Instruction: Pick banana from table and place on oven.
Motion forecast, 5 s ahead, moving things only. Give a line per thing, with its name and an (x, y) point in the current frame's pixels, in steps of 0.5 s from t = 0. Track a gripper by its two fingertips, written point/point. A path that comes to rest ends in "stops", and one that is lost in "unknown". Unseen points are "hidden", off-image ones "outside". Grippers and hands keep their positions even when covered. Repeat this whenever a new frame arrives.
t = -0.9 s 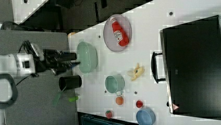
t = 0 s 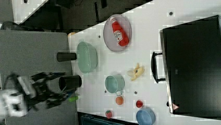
peeled toy banana: (137, 72) (137, 72) (137, 72) (137, 72) (137, 72) (130, 71) (112, 70) (127, 66) (151, 61) (171, 61) (182, 70)
black robot gripper: (65, 73)/(77, 89) (94, 71)/(104, 85) (118, 69)/(126, 80) (128, 71)/(136, 82) (128, 72)/(134, 79) (122, 72)/(127, 76) (105, 71)/(110, 75) (117, 67)/(122, 73) (140, 63)/(145, 69) (160, 62)/(166, 70) (177, 68)/(184, 80)

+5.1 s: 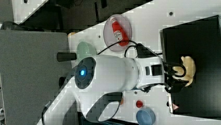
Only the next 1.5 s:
black robot gripper: (182, 69)/(189, 82) (140, 68)/(155, 81) (104, 68)/(116, 82) (72, 69)/(75, 82)

